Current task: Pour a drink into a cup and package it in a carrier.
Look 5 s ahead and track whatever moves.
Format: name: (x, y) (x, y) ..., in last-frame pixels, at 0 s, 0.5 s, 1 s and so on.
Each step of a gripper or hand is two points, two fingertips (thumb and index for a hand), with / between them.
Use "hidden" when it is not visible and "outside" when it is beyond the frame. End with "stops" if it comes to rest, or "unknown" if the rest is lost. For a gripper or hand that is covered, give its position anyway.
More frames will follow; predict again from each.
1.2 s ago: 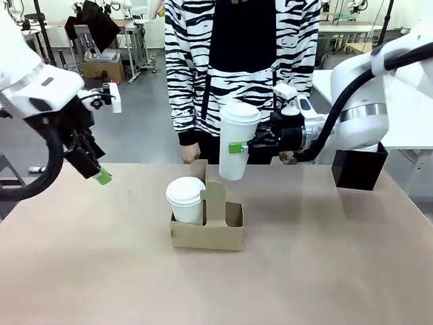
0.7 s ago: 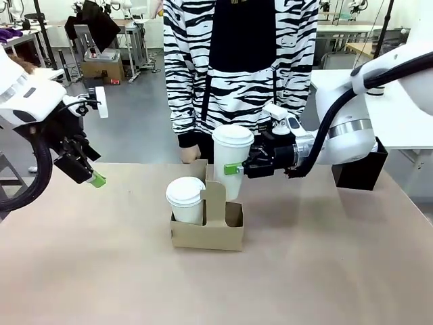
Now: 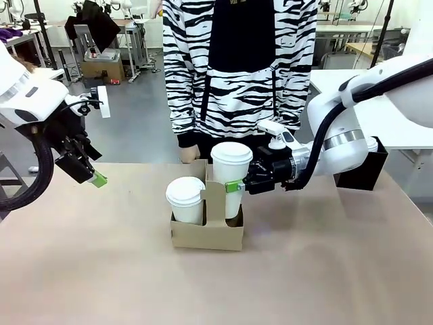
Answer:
white lidded paper cup: (230, 179) (226, 193) (226, 202) (227, 205) (227, 207) stops
hand on the left: (196, 166)/(190, 171) (196, 165)/(190, 170) (196, 165)/(191, 169) (196, 164)/(191, 169) (196, 164)/(191, 169) (196, 164)/(190, 168) (195, 163)/(189, 168) (196, 159)/(190, 165) (201, 149)/(194, 158) (206, 139)/(197, 150) (212, 174)/(204, 185)
hand on the right: (275, 162)/(279, 166) (275, 161)/(280, 165) (278, 160)/(283, 164) (278, 160)/(283, 164) (279, 160)/(283, 164) (278, 161)/(282, 165) (276, 161)/(281, 165) (276, 162)/(279, 164) (276, 161)/(278, 164) (277, 161)/(276, 163) (277, 154)/(275, 158)
robot's right gripper: (214, 174)/(226, 187) (210, 189)/(223, 201) (212, 201)/(226, 213) (214, 197)/(232, 213) (230, 191)/(247, 209) (264, 179)/(272, 194) (340, 156)/(326, 165) (364, 162)/(343, 169) stops

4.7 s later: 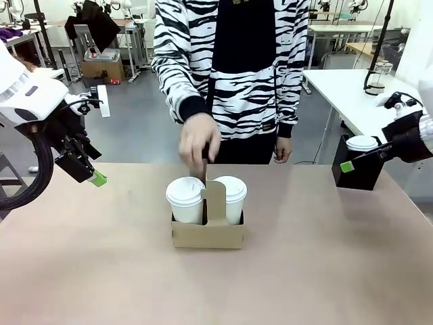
white lidded paper cup: (227, 209) (229, 203) (247, 168) (296, 117) (339, 95) (371, 88) (396, 83) stops
white lidded paper cup: (187, 209) (191, 204) (219, 175) (295, 123) (350, 98) (367, 91) (381, 85) (384, 84) stops
brown cardboard cup carrier: (207, 214) (210, 209) (233, 178) (294, 126) (343, 101) (368, 92) (388, 85) stops
hand on the left: (212, 160)/(200, 171) (215, 172)/(209, 182) (243, 137)/(237, 142) (309, 88)/(305, 93) (353, 69)/(351, 74) (382, 63)/(383, 67) (403, 60)/(405, 64) (394, 69)/(392, 76) (378, 86)/(374, 93) (357, 109)/(352, 114) (336, 132)/(331, 135)
hand on the right: (278, 159)/(275, 162) (274, 150)/(272, 154) (265, 138)/(263, 142) outside outside outside outside outside outside outside outside

